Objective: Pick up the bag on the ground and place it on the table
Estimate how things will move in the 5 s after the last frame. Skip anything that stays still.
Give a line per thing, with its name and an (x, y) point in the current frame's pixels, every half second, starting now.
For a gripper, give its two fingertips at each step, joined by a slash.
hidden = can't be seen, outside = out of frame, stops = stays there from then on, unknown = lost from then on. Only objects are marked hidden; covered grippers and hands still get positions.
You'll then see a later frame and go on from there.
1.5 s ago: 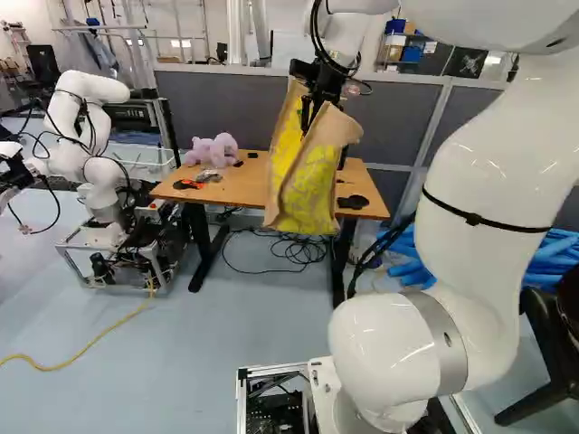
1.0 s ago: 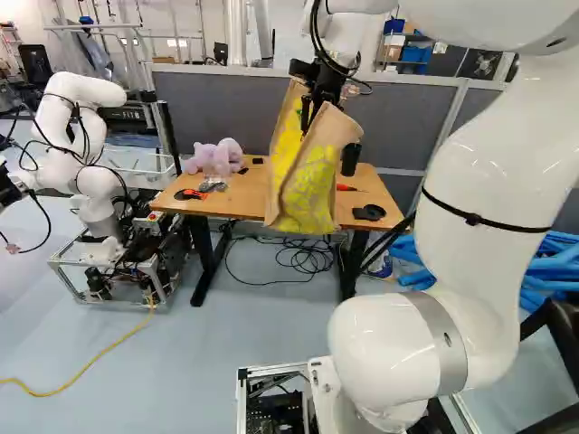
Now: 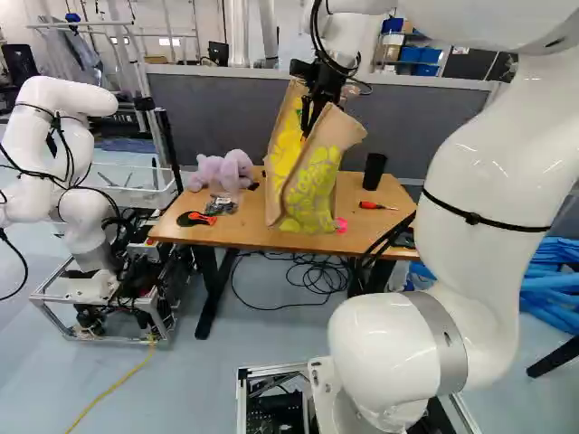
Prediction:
brown and yellow paper bag: (308, 165) (307, 168) (307, 170) (304, 179) (301, 184) stops
robot's right gripper: (304, 156)/(306, 157) (304, 156)/(305, 156) (303, 161)/(305, 161) (302, 171)/(304, 172) (300, 178)/(302, 178) (299, 180)/(300, 180) (295, 179)/(305, 181) (284, 171)/(319, 176) (284, 162)/(320, 167) (285, 151)/(321, 157) (285, 141)/(322, 146)

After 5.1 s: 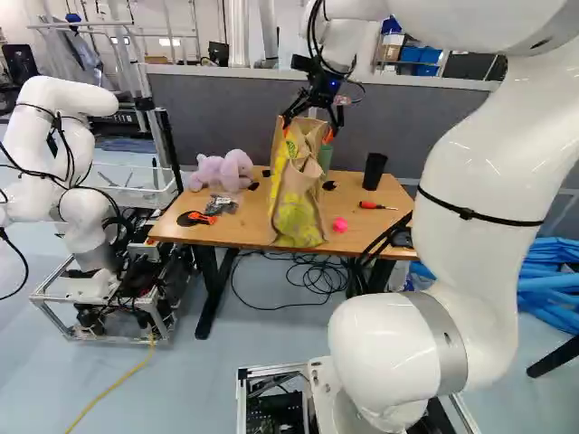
brown and yellow paper bag: (299, 186) (298, 186) (298, 186) (297, 186) (296, 182) (292, 174) (290, 166) (288, 158) (286, 152) (284, 148) (284, 147)
robot's right gripper: (285, 138)/(323, 144) (286, 127)/(324, 133) stops

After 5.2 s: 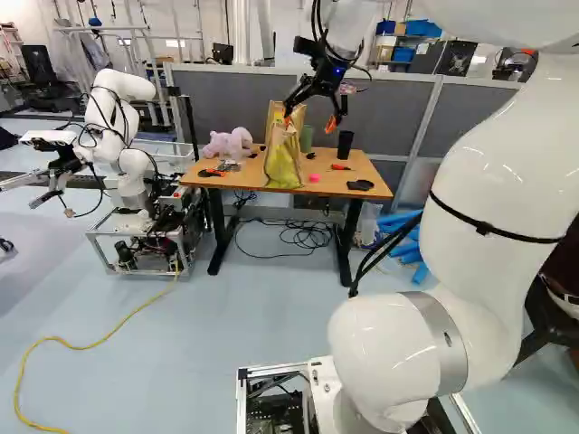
robot's right gripper: (287, 127)/(325, 133) (288, 132)/(326, 137) (290, 140)/(327, 144) (293, 150)/(330, 152) (296, 162)/(333, 162) (299, 173)/(335, 172) (299, 181)/(337, 180) (299, 188)/(338, 187) (299, 192)/(338, 191) stops

